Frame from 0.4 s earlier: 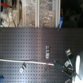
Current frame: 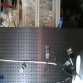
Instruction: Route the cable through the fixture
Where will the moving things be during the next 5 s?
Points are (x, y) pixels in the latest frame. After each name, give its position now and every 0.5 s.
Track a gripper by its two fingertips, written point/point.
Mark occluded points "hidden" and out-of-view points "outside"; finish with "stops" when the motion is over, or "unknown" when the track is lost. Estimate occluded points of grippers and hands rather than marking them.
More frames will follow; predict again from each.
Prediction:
white cable with red tape: (38, 62) (39, 61) (39, 60) (39, 59) (39, 59) (38, 60) (37, 59) stops
robot's right gripper: (70, 45)/(70, 44) (72, 42)/(72, 41) (71, 40)/(71, 40) (70, 41)/(70, 40) (69, 39)/(70, 39) (67, 38)/(68, 38) (67, 38)/(67, 37) (66, 37)/(67, 36) (67, 39)/(67, 38) (67, 39)/(67, 38) (66, 38)/(66, 38)

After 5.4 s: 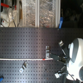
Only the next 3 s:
white cable with red tape: (36, 60) (36, 59) (35, 59) (35, 59) (35, 60) (34, 60) (33, 60)
robot's right gripper: (65, 37)/(65, 36) (65, 38)/(65, 37) (65, 38)/(65, 37) (64, 38)/(64, 37) (63, 39)/(63, 38) (64, 40)/(64, 40) (61, 42)/(61, 41)

